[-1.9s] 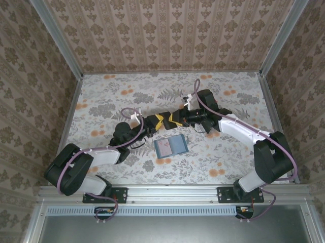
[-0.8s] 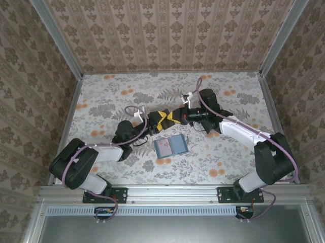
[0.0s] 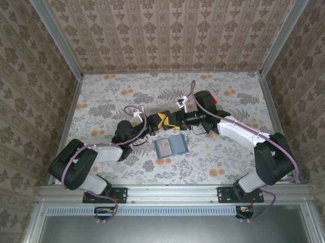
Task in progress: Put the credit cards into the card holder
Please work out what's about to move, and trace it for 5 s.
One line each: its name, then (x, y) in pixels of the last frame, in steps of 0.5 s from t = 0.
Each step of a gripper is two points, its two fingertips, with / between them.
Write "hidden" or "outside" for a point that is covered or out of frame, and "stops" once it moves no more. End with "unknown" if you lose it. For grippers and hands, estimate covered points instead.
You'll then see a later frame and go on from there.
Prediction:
black credit card: (167, 120) (166, 119) (166, 118) (167, 119) (167, 126) (165, 132) (165, 134) (165, 134) (166, 133) (168, 129) (168, 127)
black credit card: (167, 120) (167, 118) (168, 117) (176, 115) (194, 117) (204, 123) (206, 125) stops
robot's left gripper: (165, 117)/(165, 116) (164, 116)/(164, 115) (164, 117)/(164, 115) (164, 117)/(164, 117) (164, 126)/(164, 126) (163, 130)/(163, 130) (163, 132)/(163, 132) (163, 132)/(163, 132) (164, 131)/(164, 131) (166, 127)/(166, 127) (168, 126)/(168, 126)
robot's right gripper: (165, 123)/(167, 125) (168, 122)/(170, 124) (170, 119)/(173, 121) (176, 117)/(177, 118) (195, 119)/(196, 119) (207, 122)/(208, 121) (206, 125)/(207, 125) (205, 125)/(207, 124) (202, 120)/(206, 120) (178, 128)/(181, 128) (172, 130)/(175, 130)

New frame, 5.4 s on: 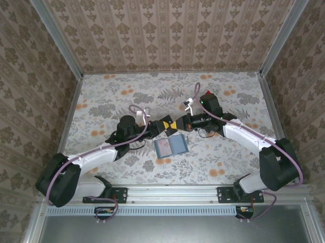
black credit card: (169, 126) (168, 124) (167, 130) (167, 144) (168, 146) (171, 145) (176, 144) stops
robot's left gripper: (166, 126)/(168, 125) (165, 126)/(166, 125) (161, 132)/(161, 132) (163, 146)/(163, 146) (165, 147)/(165, 147) (167, 146)/(167, 146) (171, 146)/(174, 144) (169, 146)/(173, 145) (170, 146)/(174, 145) (171, 146)/(175, 145) (163, 141)/(170, 139)
robot's right gripper: (172, 126)/(172, 126) (173, 124)/(173, 124) (178, 130)/(182, 131) (176, 141)/(180, 141) (183, 144)/(185, 144) stops

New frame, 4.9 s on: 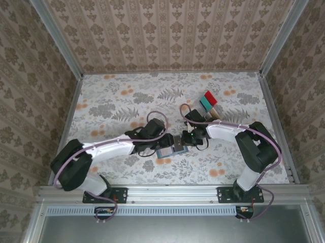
robot's left gripper: (165, 143)/(172, 141) (151, 149)/(160, 145) (154, 149)/(162, 146) (157, 145)/(164, 142) (169, 139)/(175, 136) (171, 139)/(177, 136) (172, 141)/(178, 137) (172, 141)/(178, 138) (170, 142)/(177, 140) (164, 144)/(171, 142) (165, 146)/(171, 145)
robot's right gripper: (183, 144)/(185, 144) (183, 144)/(185, 144) (183, 144)/(185, 145) (182, 144)/(184, 145) (179, 144)/(181, 145) (191, 135)/(195, 136) (189, 140)/(194, 141) (190, 141)/(192, 142) (191, 141)/(191, 141) (189, 140)/(189, 140) (187, 140)/(187, 140)

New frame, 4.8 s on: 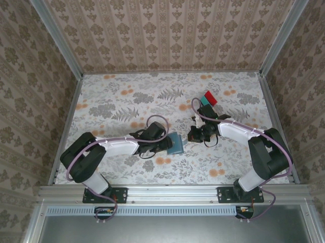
clear stand with colored cards: (207, 112) (207, 112) (207, 112) (207, 112) (207, 112) (207, 112) (207, 112) (206, 112) (206, 112) (204, 109) (203, 107)
robot's left gripper: (163, 146)/(170, 144) (168, 145)/(172, 144) (169, 145)/(173, 143) (169, 144)/(173, 143) (169, 144)/(173, 143) (169, 145)/(173, 143) (170, 144)/(172, 144) (164, 140)/(171, 138) (116, 125)/(134, 122) (90, 125)/(109, 121) (96, 121)/(114, 120)
robot's right gripper: (189, 140)/(189, 140) (183, 140)/(183, 140) (179, 143)/(180, 143) (178, 143)/(178, 143) (177, 142)/(177, 142) (177, 143)/(177, 143) (177, 143)/(177, 143) (191, 122)/(200, 122) (232, 127)/(249, 131) (223, 117)/(239, 119) (222, 111)/(239, 113)

